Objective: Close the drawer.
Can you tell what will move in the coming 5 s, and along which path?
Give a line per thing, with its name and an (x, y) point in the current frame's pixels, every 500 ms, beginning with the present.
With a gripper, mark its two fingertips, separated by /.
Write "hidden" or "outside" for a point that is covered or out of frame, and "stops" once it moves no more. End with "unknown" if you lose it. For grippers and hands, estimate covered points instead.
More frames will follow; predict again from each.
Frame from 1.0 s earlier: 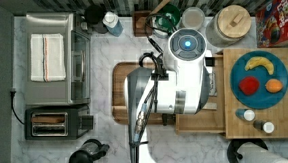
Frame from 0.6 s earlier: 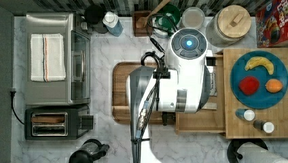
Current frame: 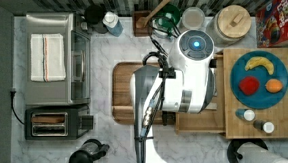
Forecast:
light wooden drawer: (201, 94) (201, 94) (201, 94) (201, 94) (201, 94) (202, 94) (212, 94) (224, 94) (237, 94) (246, 94) (246, 94)
gripper: (177, 80)/(168, 71) (172, 81)/(154, 70) (157, 84)/(140, 77) (149, 88)/(143, 87) (153, 89)/(149, 89) (162, 91)/(158, 91) (173, 95)/(169, 95) (187, 91)/(183, 92) (202, 89)/(198, 90) (211, 87)/(208, 87) (210, 85)/(207, 85)

